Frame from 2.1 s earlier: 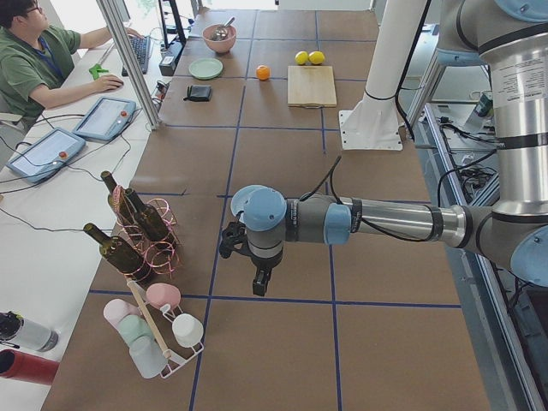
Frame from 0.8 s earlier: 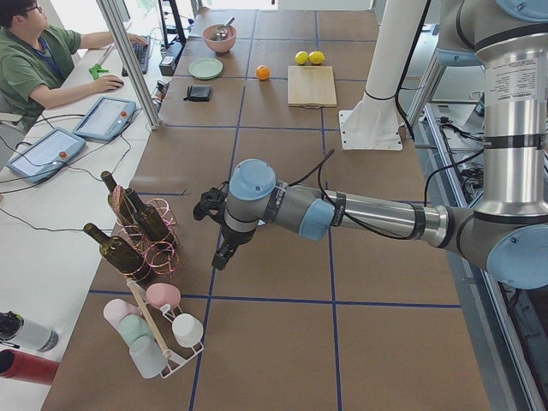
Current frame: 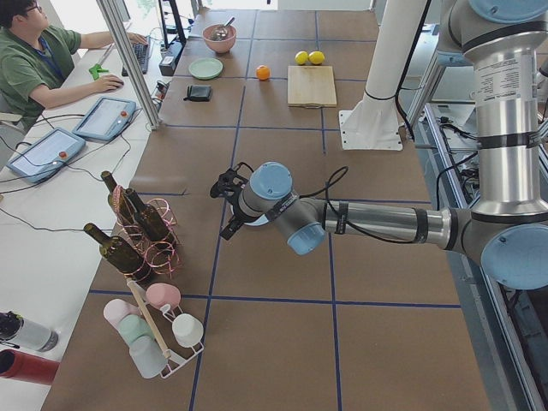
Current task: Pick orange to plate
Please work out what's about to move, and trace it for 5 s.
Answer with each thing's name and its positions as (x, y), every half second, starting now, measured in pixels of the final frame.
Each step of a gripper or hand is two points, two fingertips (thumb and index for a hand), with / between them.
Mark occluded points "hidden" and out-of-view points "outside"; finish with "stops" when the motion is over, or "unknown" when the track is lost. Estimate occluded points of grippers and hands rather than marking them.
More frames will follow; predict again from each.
light blue plate: (254, 205) (254, 205) (254, 205) (254, 201) (254, 193) (252, 162) (249, 128) (262, 125) stops
hand on the right: (135, 41)/(146, 42) (135, 41)/(146, 42) (135, 41)/(146, 42) (135, 41)/(146, 42) (135, 41)/(146, 42) (135, 41)/(146, 42) (135, 41)/(146, 42) (135, 41)/(146, 42) (108, 38)/(115, 36) (81, 35)/(82, 30) (53, 31)/(49, 24)
robot's left gripper: (226, 233)/(244, 211) (244, 233)/(252, 212) (256, 229)/(256, 218) (255, 228)/(254, 221) (254, 216)/(254, 216) (246, 178)/(246, 178) (254, 142)/(254, 141) (265, 139)/(265, 138) (267, 140)/(266, 131) (254, 145)/(260, 130) (224, 193)/(239, 175)

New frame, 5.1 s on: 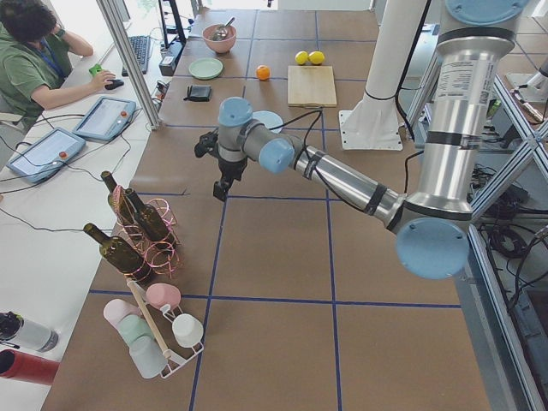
orange: (263, 73) (263, 73) (263, 73) (263, 73) (263, 73) (263, 73) (261, 74) (260, 75) (257, 82) (251, 99) (252, 109)
hand on the left: (104, 73)/(116, 75) (98, 70)/(106, 70) (96, 69)/(101, 68) (95, 69)/(100, 69) (96, 70)/(102, 71) stops
hand on the right: (50, 31)/(45, 23) outside outside outside outside (59, 15)/(54, 4) (62, 15)/(57, 4) (65, 16)/(61, 3) stops
robot's left gripper: (223, 202)/(238, 183) (234, 275)/(247, 247) (256, 314)/(265, 283) (255, 315)/(265, 284) (254, 312)/(264, 281) stops
robot's right gripper: (267, 10)/(262, 3) (265, 15)/(261, 8) (258, 30)/(255, 23) (254, 58)/(252, 49) (257, 70)/(255, 60) (260, 75)/(258, 65) (262, 79)/(260, 68) (263, 81)/(261, 71) (257, 86)/(255, 78) (249, 109)/(250, 99) (256, 125)/(257, 115)

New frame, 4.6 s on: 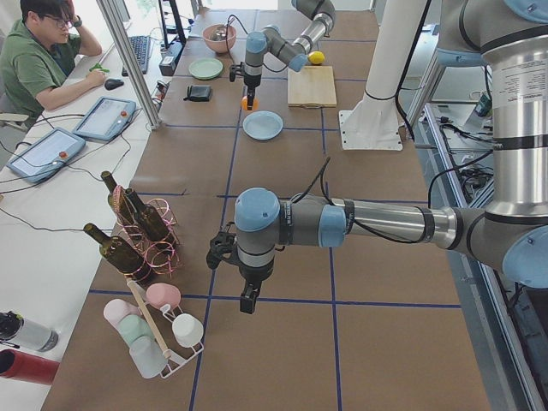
orange: (249, 104) (253, 111) (257, 119) (259, 123) stops
robot's left gripper: (250, 309)/(261, 278) (251, 310)/(262, 279) (251, 310)/(262, 279) (252, 310)/(262, 279) (254, 311)/(264, 280) (258, 302)/(267, 271) stops
robot's right gripper: (250, 115)/(251, 105) (257, 127)/(258, 116) (260, 131)/(261, 120) (255, 124)/(257, 111) (241, 82)/(241, 71) (237, 39)/(233, 30) (249, 9)/(246, 1) (271, 6)/outside stops

